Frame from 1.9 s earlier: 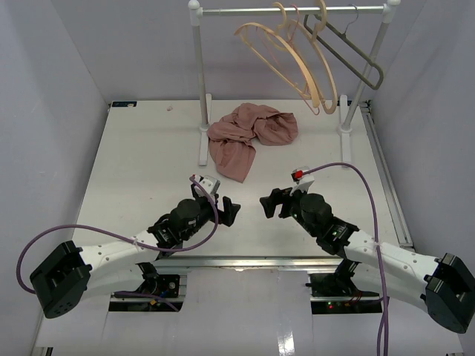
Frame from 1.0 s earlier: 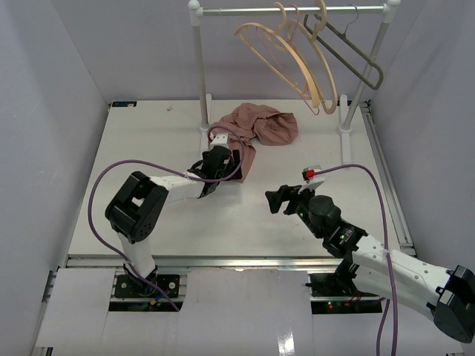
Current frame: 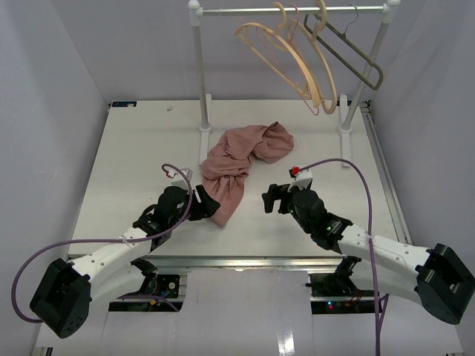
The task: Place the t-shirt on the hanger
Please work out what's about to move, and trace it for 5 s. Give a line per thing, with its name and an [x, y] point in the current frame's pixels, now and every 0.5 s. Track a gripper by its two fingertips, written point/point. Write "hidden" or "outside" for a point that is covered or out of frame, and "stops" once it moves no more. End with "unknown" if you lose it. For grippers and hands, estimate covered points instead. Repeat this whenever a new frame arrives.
dusty pink t-shirt: [240, 163] [240, 165] [240, 165] [246, 177] [255, 190] [257, 194] [257, 196] [252, 199] [248, 205] stops
robot's left gripper: [205, 205]/[218, 204] [200, 191]/[218, 188] [198, 199]/[216, 198] [198, 195]/[217, 195] [202, 195]/[220, 197] [216, 203]/[232, 207] [236, 184]/[237, 184] [202, 172]/[220, 171] [216, 193]/[229, 199] [229, 204]/[239, 213] [245, 195]/[247, 196]
robot's right gripper: [263, 193]/[286, 189] [237, 165]/[253, 163] [239, 151]/[252, 152] [256, 162]/[256, 162] [279, 183]/[279, 183] [277, 188]/[277, 188] [277, 186]/[277, 186] [265, 184]/[265, 184] [239, 196]/[239, 196] [241, 192]/[241, 192] [239, 188]/[240, 187]

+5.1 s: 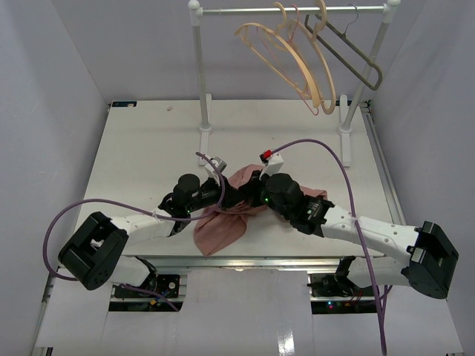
dusty pink t-shirt: [247, 206] [237, 209] stops
robot's left gripper: [246, 195]/[246, 195] [223, 186]/[223, 186] [213, 190]/[213, 190] [211, 190]/[211, 190] [209, 194]/[209, 194] [197, 195]/[216, 192] [212, 174]/[230, 177] [227, 174]/[243, 180] [247, 183]/[261, 193] [250, 192]/[255, 197] [242, 198]/[253, 206]
robot's right gripper: [239, 188]/[240, 188] [248, 190]/[264, 186] [278, 208]/[290, 205] [278, 204]/[289, 201] [282, 199]/[283, 199] [272, 183]/[272, 183] [273, 181]/[273, 181] [278, 177]/[278, 177] stops

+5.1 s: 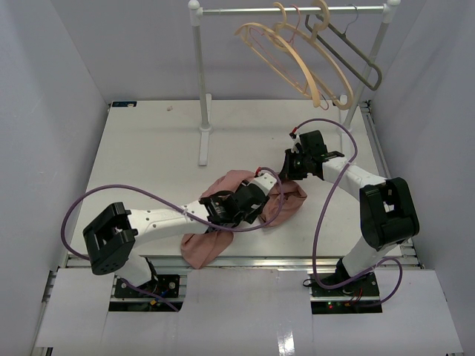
robot's left gripper: [244, 200]/[254, 208] [250, 202]/[257, 208] [244, 197]/[255, 206] [237, 189]/[250, 197] [236, 188]/[245, 193] [234, 190]/[245, 195] [235, 192]/[235, 192] [228, 179]/[228, 179] [223, 193]/[223, 193] [224, 197]/[224, 197] [225, 198]/[225, 198]
robot's right gripper: [280, 177]/[280, 177] [280, 177]/[280, 177] [280, 176]/[280, 176] [280, 176]/[280, 176] [280, 176]/[280, 176] [280, 176]/[280, 176] [281, 175]/[281, 175] [283, 178]/[283, 177] [278, 184]/[285, 184] [276, 150]/[293, 146] [266, 87]/[285, 80]

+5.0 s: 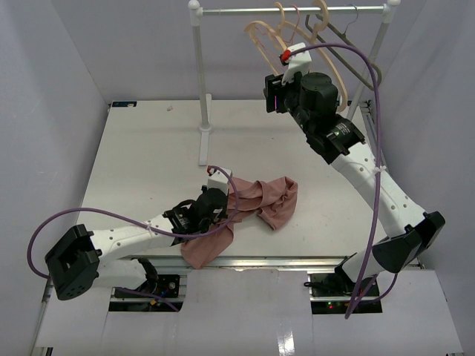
beige plastic hanger: [281, 58] [281, 58] [280, 58] [275, 57] [276, 54] [276, 54] [276, 56] [278, 61] [280, 67] [287, 113] [296, 170]
robot's left gripper: [225, 198]/[225, 198] [225, 198]/[225, 198] [225, 199]/[225, 199] [224, 200]/[224, 200] [224, 200]/[224, 200] [226, 201]/[226, 201] [226, 202]/[226, 202] [226, 202]/[226, 202] [226, 202]/[226, 202] [231, 192]/[231, 192] [223, 174]/[223, 174]
robot's right gripper: [265, 89]/[284, 82] [283, 77]/[304, 70] [280, 75]/[297, 68] [278, 69]/[286, 66] [285, 65]/[288, 64] [284, 64]/[288, 63] [284, 66]/[288, 65] [285, 62]/[289, 61] [289, 77]/[293, 75] [297, 127]/[301, 125] [310, 193]/[313, 191]

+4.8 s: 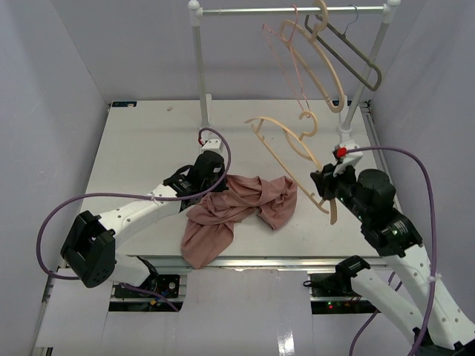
dusty pink t-shirt: [235, 213] [234, 211] [233, 211] [233, 210] [233, 210] [233, 209] [232, 209] [229, 207] [222, 205] [216, 206] [216, 200]
beige plastic hanger: [298, 156] [292, 190] [293, 203] [296, 201] [294, 202] [290, 203] [286, 200] [276, 195] [264, 188] [255, 186] [256, 185]
robot's left gripper: [225, 179]/[225, 179] [222, 173]/[222, 173] [222, 172]/[222, 172] [221, 171]/[221, 171] [222, 171]/[222, 171] [223, 171]/[223, 171] [230, 172]/[230, 172] [236, 165]/[236, 165] [243, 165]/[243, 165] [254, 176]/[254, 176] [228, 150]/[245, 163]
robot's right gripper: [311, 173]/[315, 171] [310, 206]/[313, 204] [310, 220]/[313, 218] [314, 217]/[317, 215] [313, 218]/[316, 216] [310, 220]/[313, 218] [304, 215]/[307, 213] [295, 210]/[298, 208] [284, 204]/[286, 201] [276, 198]/[278, 195] [283, 198]/[285, 195]

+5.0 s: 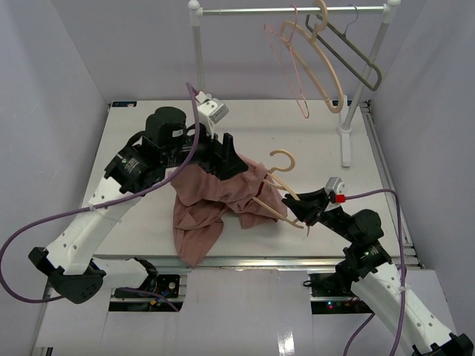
dusty pink t-shirt: [217, 200] [215, 205] [211, 214] [208, 220] [211, 220] [212, 218] [209, 217] [209, 223] stops
beige plastic hanger: [257, 185] [253, 195] [247, 207] [244, 213] [237, 205] [232, 190] [229, 182] [238, 187] [239, 191] [238, 191] [235, 191]
robot's left gripper: [231, 153]/[248, 166] [216, 158]/[227, 176] [234, 178]/[237, 201] [246, 205]/[246, 206] [241, 201]/[241, 203] [233, 182]/[235, 184] [227, 175]/[229, 177] [233, 182]/[235, 184] [236, 188]/[238, 189] stops
robot's right gripper: [282, 198]/[284, 195] [281, 207]/[283, 203] [277, 217]/[278, 214] [276, 220]/[277, 217] [279, 206]/[285, 196] [287, 185]/[295, 179] [257, 207]/[261, 203] [245, 209]/[249, 206] [246, 203]/[252, 199] [240, 210]/[247, 205] [240, 209]/[241, 208]

